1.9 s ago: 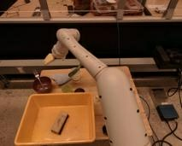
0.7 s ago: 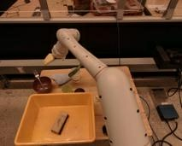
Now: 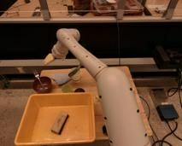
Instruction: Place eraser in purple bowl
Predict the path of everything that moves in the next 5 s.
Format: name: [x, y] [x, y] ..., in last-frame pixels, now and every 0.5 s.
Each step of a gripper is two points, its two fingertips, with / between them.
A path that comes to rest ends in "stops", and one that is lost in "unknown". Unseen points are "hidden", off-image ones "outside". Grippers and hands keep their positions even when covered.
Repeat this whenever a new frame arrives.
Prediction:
robot's right gripper: [62, 60]/[46, 65] [62, 60]/[45, 64] [65, 68]/[45, 73] [72, 74]/[50, 78] [74, 80]/[52, 79] [73, 94]/[50, 93] [77, 103]/[54, 103] [76, 102]/[54, 103] [77, 107]/[56, 105] [78, 114]/[58, 110] [78, 115]/[59, 110]

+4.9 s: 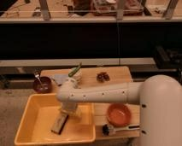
grey rectangular eraser: [60, 123] [60, 123] [60, 123] [61, 124] [62, 122] [61, 112] [59, 93] [58, 76] [57, 73] [54, 78] [49, 78]
robot's right gripper: [78, 116]/[60, 110] [74, 116]/[56, 113] [69, 118]/[60, 116] [65, 116]/[64, 116] [66, 114]/[65, 113] [66, 104]/[65, 103] [63, 84]/[62, 84] [62, 70]/[61, 69] [62, 68]/[60, 67] [59, 74]/[58, 73] [54, 74]/[54, 73]

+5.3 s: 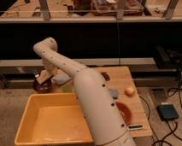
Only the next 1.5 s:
grey rectangular eraser: [45, 76] [45, 78] [45, 80] [44, 82]
robot's right gripper: [52, 73]/[51, 72] [52, 76]/[45, 71] [56, 79]/[43, 70] [56, 79]/[42, 70]

